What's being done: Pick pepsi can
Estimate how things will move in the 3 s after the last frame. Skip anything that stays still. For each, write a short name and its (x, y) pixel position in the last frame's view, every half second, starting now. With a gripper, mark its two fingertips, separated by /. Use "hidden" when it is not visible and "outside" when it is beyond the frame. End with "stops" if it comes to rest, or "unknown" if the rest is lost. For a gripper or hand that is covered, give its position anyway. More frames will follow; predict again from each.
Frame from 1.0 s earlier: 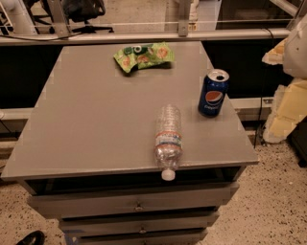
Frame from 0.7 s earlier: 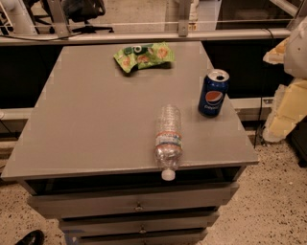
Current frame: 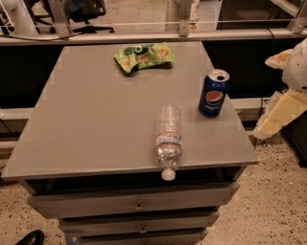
blue Pepsi can: (213, 93) (213, 93) (213, 93) (213, 93) (213, 93) (212, 92) (207, 89)
white robot gripper with yellow fingers: (258, 135)/(267, 62) (243, 123)/(264, 63) (229, 113)/(257, 68) (214, 111)/(241, 78) (203, 113)/(225, 85) (196, 108)/(215, 87) (194, 98)/(206, 85)

